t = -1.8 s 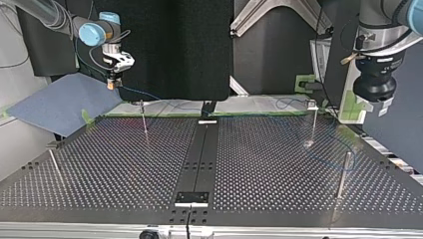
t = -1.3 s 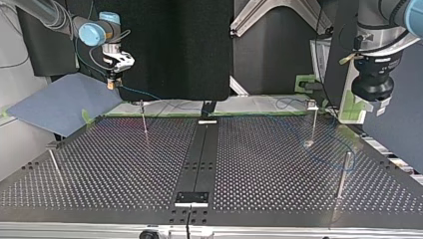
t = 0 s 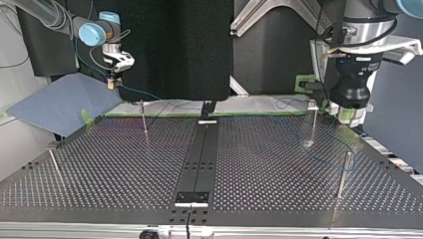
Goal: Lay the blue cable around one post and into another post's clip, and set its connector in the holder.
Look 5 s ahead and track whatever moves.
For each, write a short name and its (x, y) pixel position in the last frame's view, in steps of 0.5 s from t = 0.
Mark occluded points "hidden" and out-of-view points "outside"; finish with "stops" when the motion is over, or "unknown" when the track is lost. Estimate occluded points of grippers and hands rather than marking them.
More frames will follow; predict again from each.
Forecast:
robot's left gripper: (344, 117) (306, 107) (271, 92) (255, 76) (240, 70) (217, 73) (206, 73) (203, 82) (195, 90) (192, 89) (185, 95)

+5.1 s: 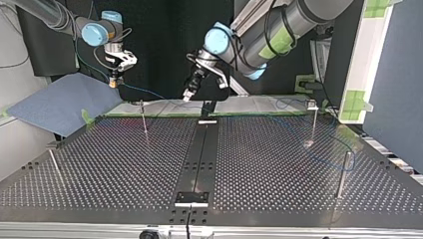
robot's left gripper: (186, 97) (190, 100) (194, 93) (192, 97) (196, 103) (195, 105) stops

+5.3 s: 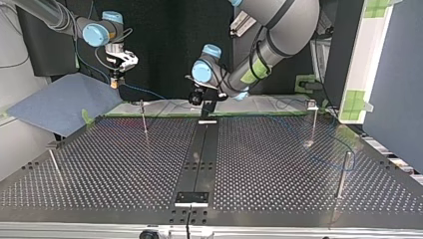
blue cable: (275, 121) (275, 121) (275, 121) (275, 121) (274, 120) (272, 121) (270, 123) (267, 125) stops
robot's left gripper: (192, 108) (192, 107) (194, 107) (194, 108) (192, 107) (180, 98) (166, 88) (168, 93) (167, 91) (169, 90) (171, 93)
robot's right gripper: (120, 87) (120, 87) (120, 87) (120, 86) (118, 87) (110, 86) (100, 86) (93, 91) (88, 96) (92, 100) (94, 102)

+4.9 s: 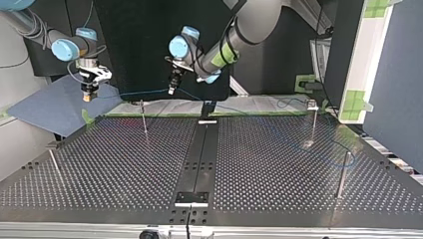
blue cable: (266, 123) (266, 125) (266, 127) (266, 127) (266, 128) (266, 129) (265, 130) (265, 132) (265, 134) stops
robot's left gripper: (171, 92) (173, 100) (175, 103) (174, 105) (173, 106) (174, 106) (173, 109) (173, 111) (173, 111) (175, 119) (173, 116)
robot's right gripper: (94, 101) (95, 104) (98, 104) (97, 106) (96, 107) (98, 107) (96, 108) (94, 110) (96, 110) (92, 115) (92, 116)

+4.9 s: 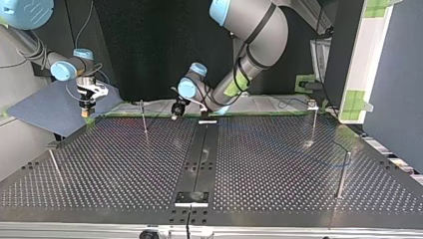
blue cable: (264, 137) (264, 133) (264, 129) (264, 128) (264, 128) (264, 127) (264, 127) (264, 127) (264, 127) stops
robot's left gripper: (174, 118) (171, 113) (159, 107) (160, 91) (162, 87) (163, 87) (163, 87) (161, 86) (167, 79) (183, 72) (194, 69)
robot's right gripper: (92, 116) (93, 115) (95, 115) (95, 115) (96, 114) (97, 114) (97, 114) (97, 114) (98, 114) (99, 114) (101, 114)

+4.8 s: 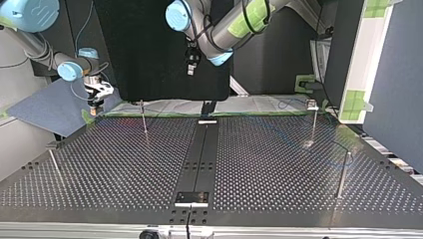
robot's left gripper: (192, 69) (197, 69) (204, 69) (215, 68) (225, 65) (234, 57) (242, 50) (251, 42) (250, 45) (253, 46) (254, 47)
robot's right gripper: (100, 114) (102, 115) (102, 115) (102, 115) (103, 115) (103, 116) (103, 115) (104, 116) (103, 117) (99, 120) (99, 131)

